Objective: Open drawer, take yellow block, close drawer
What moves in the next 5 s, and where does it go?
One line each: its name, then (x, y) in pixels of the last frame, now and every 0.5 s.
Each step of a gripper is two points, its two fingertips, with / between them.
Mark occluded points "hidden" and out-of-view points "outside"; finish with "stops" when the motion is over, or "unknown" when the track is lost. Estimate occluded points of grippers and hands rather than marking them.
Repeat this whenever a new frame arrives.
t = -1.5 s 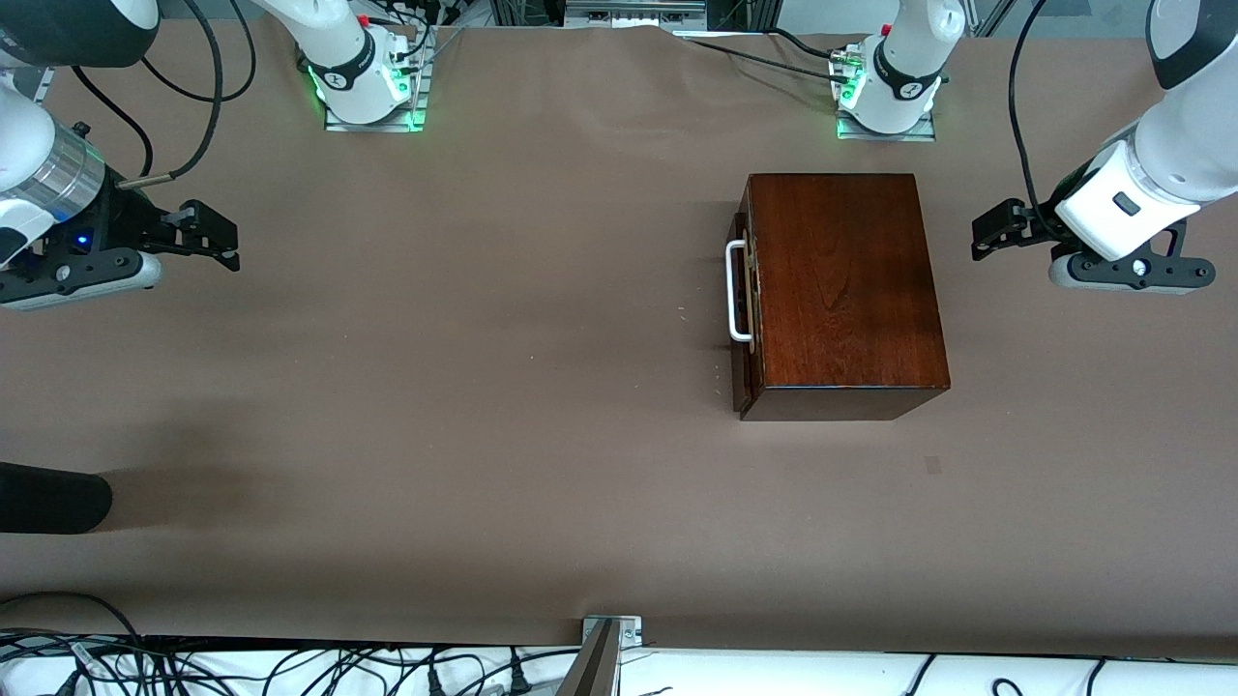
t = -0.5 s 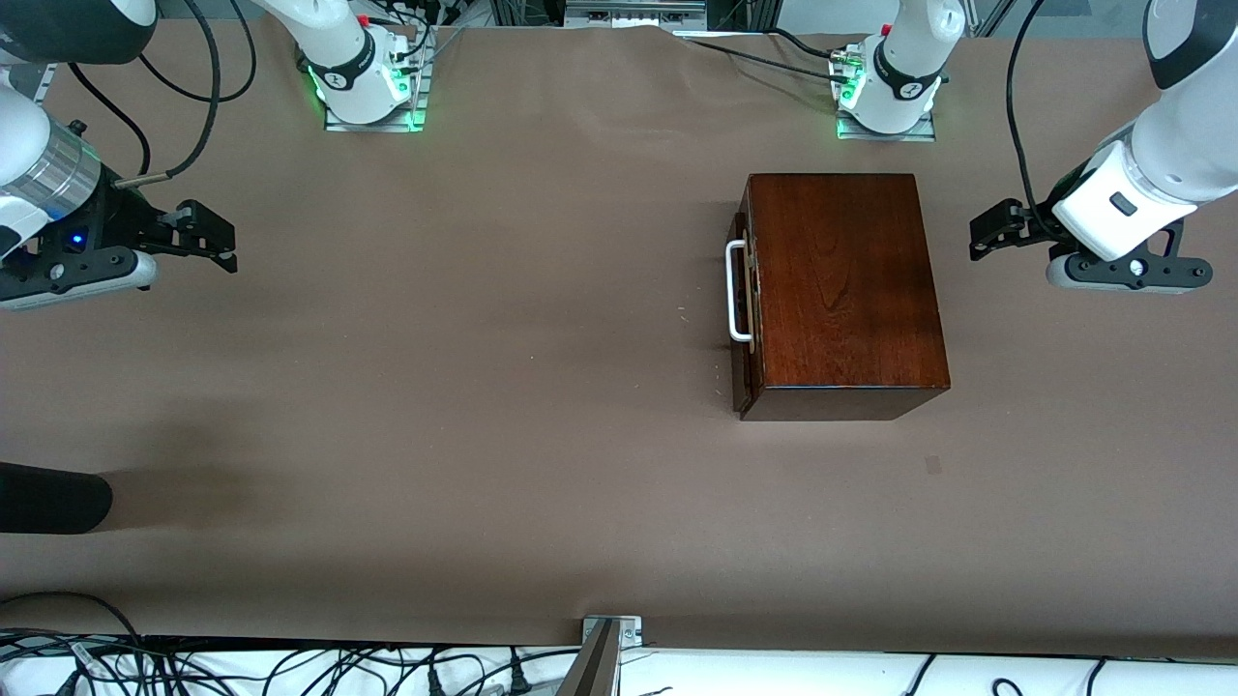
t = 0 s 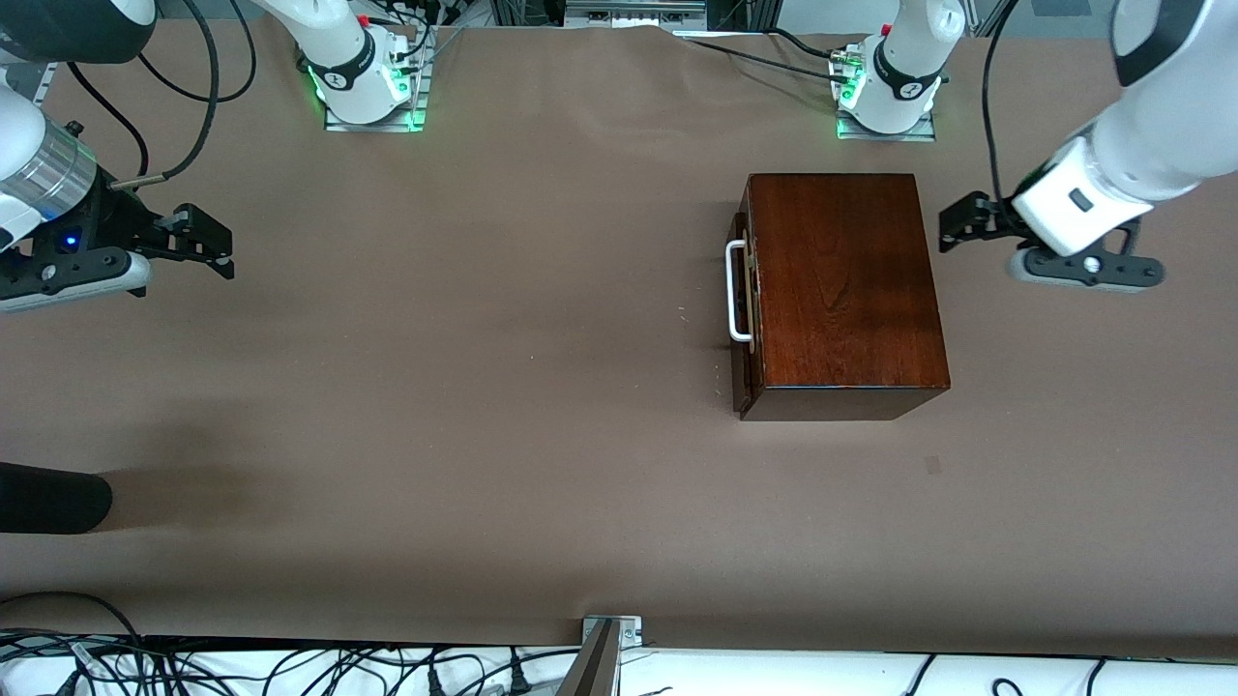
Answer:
wooden drawer with white handle: (828, 292) (828, 292) (828, 292) (828, 292) (828, 292) (828, 292) (827, 292) (790, 292) (759, 292) (753, 292) (747, 292)
robot's left gripper: (946, 240)/(1019, 248) (818, 228)/(887, 242) (715, 267)/(778, 274) (696, 279)/(756, 284) (692, 283)/(749, 287) (684, 286)/(738, 289) (678, 290)/(731, 290) (644, 295)/(697, 294) (599, 291)/(653, 291) (598, 288)/(654, 287) (679, 267)/(744, 268)

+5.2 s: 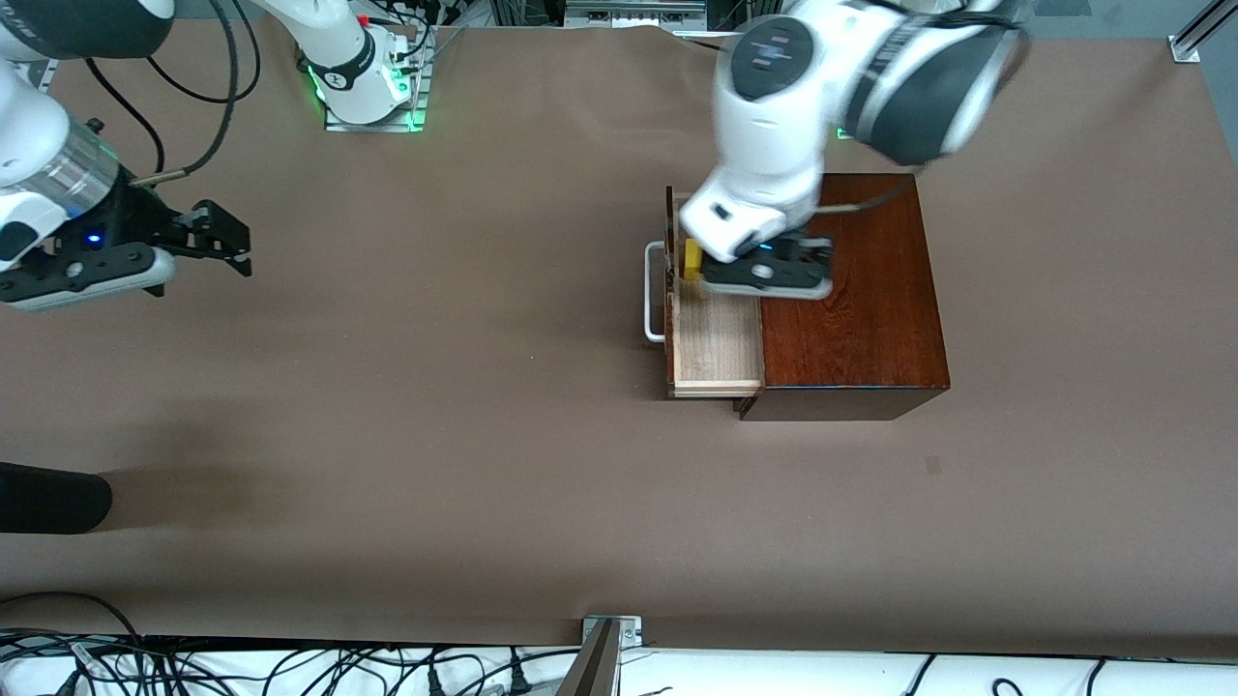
yellow block: (700, 259) (700, 259) (700, 259) (700, 259) (700, 259) (700, 259) (700, 259) (700, 261) (700, 259) (663, 245) (526, 268)
robot's left gripper: (730, 279)/(799, 284) (881, 290)/(955, 307) (992, 271)/(1071, 291) (1009, 273)/(1087, 279) (1011, 265)/(1088, 270) (1012, 261)/(1089, 267) (1011, 259)/(1088, 265) stops
robot's right gripper: (163, 290)/(244, 272) (238, 302)/(311, 279) (411, 304)/(465, 259) (619, 260)/(642, 208) (691, 268)/(695, 218) (699, 279)/(702, 231) (703, 281)/(705, 234) (702, 282)/(704, 243) (703, 280)/(705, 253) (681, 257)/(692, 228) (504, 278)/(536, 250)

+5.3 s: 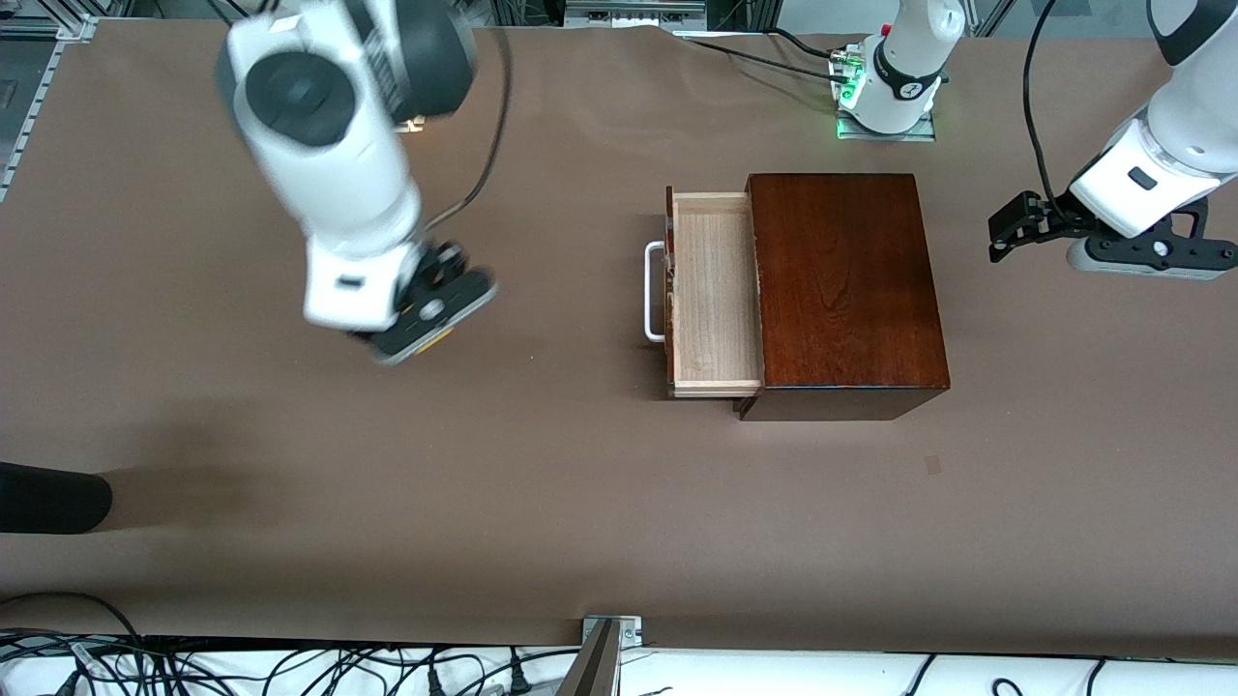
wooden drawer with white handle: (745, 292) (745, 292) (745, 292) (745, 292) (745, 292) (748, 292) (768, 292) (806, 292) (819, 292) stops
yellow block: (426, 325) (355, 345) (329, 353) (340, 351) stops
robot's left gripper: (997, 251)/(1075, 258) (926, 208)/(1000, 232) (766, 163)/(821, 207) (656, 181)/(682, 240) (620, 238)/(618, 294) (627, 256)/(619, 307) (667, 259)/(662, 311) (709, 266)/(709, 320) (725, 269)/(727, 323) (750, 262)/(760, 324) (905, 304)/(947, 369)
robot's right gripper: (404, 339)/(441, 315) (320, 351)/(356, 336) (313, 358)/(344, 350) (327, 357)/(356, 354) (323, 359)/(361, 356) (267, 340)/(328, 333) (179, 293)/(251, 283) (150, 277)/(225, 267) (131, 277)/(210, 267) (119, 277)/(200, 268) (117, 276)/(197, 268)

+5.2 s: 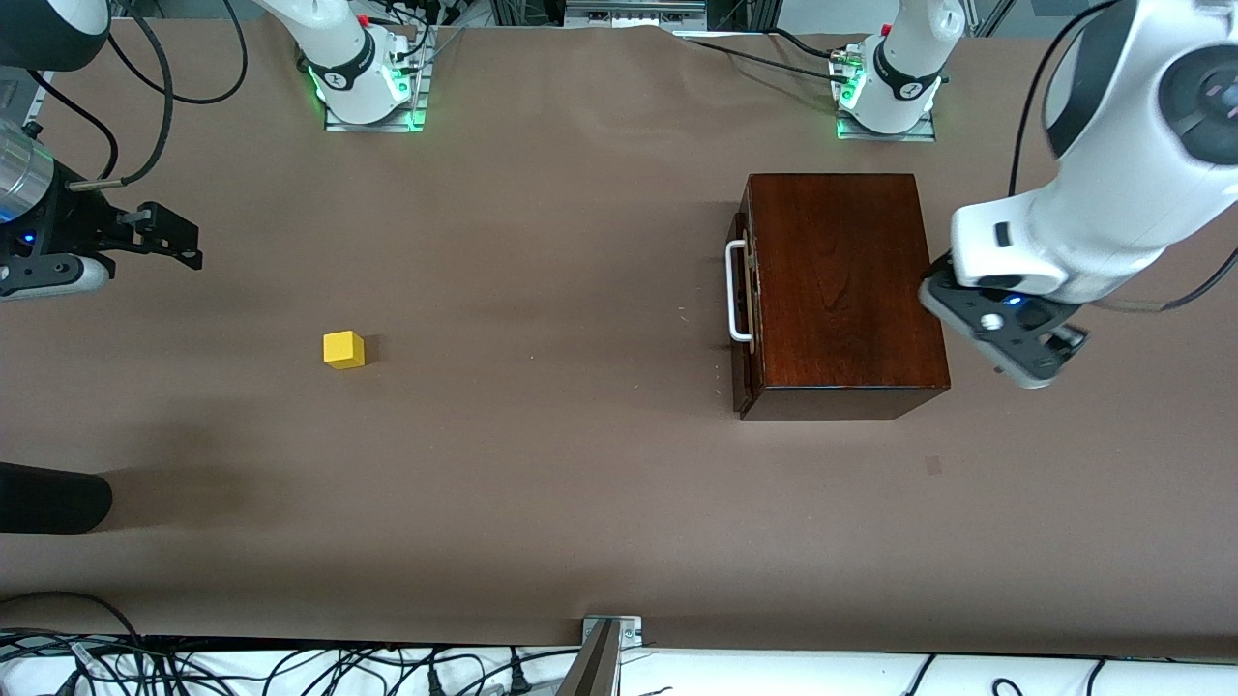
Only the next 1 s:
robot's left gripper: (943, 309)/(1010, 361) (983, 257)/(1068, 271) (1011, 248)/(1092, 256)

